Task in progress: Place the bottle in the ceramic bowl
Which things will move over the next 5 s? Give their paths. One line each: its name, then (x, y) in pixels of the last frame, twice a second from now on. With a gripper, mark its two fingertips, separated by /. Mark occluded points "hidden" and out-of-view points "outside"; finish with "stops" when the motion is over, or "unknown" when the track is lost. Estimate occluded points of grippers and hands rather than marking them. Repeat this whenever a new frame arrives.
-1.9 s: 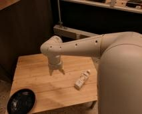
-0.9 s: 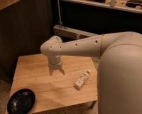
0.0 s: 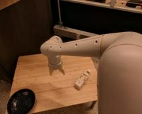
robot's right gripper: (50, 74)/(64, 73) (57, 71)/(70, 71) (69, 69)/(81, 72) (71, 70)/(83, 74) (71, 70)/(83, 74) (72, 69)/(84, 74) (79, 67)/(90, 73) (84, 68)/(94, 75) (83, 68)/(92, 76) (80, 68)/(90, 75) (80, 71)/(90, 76)

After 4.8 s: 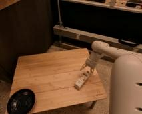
white carton-shaped bottle: (82, 80) (82, 80) (82, 80) (80, 80) (80, 76) (76, 72) (69, 72) (61, 73) (61, 73) (55, 76) (40, 83)
robot's right gripper: (80, 70)/(90, 76) (79, 73)/(90, 78) (78, 75)/(89, 80) (77, 75)/(86, 79) (80, 74)/(82, 75) (78, 69)/(79, 69) (67, 71)/(68, 71) (61, 71)/(62, 71) (61, 71)/(62, 71) (55, 73)/(55, 73) (39, 80)/(40, 80)

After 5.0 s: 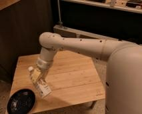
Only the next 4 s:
white carton-shaped bottle: (40, 83) (29, 88) (21, 93) (18, 97) (16, 100) (14, 101) (14, 101) (16, 101) (18, 101)
robot's right gripper: (39, 80)/(40, 80) (28, 85)/(29, 85) (19, 90)/(20, 89) (15, 95)/(16, 94) (12, 98)/(13, 97) (11, 100)/(12, 98) (9, 101)/(13, 97) (5, 105)/(17, 94) (4, 105)/(18, 92)

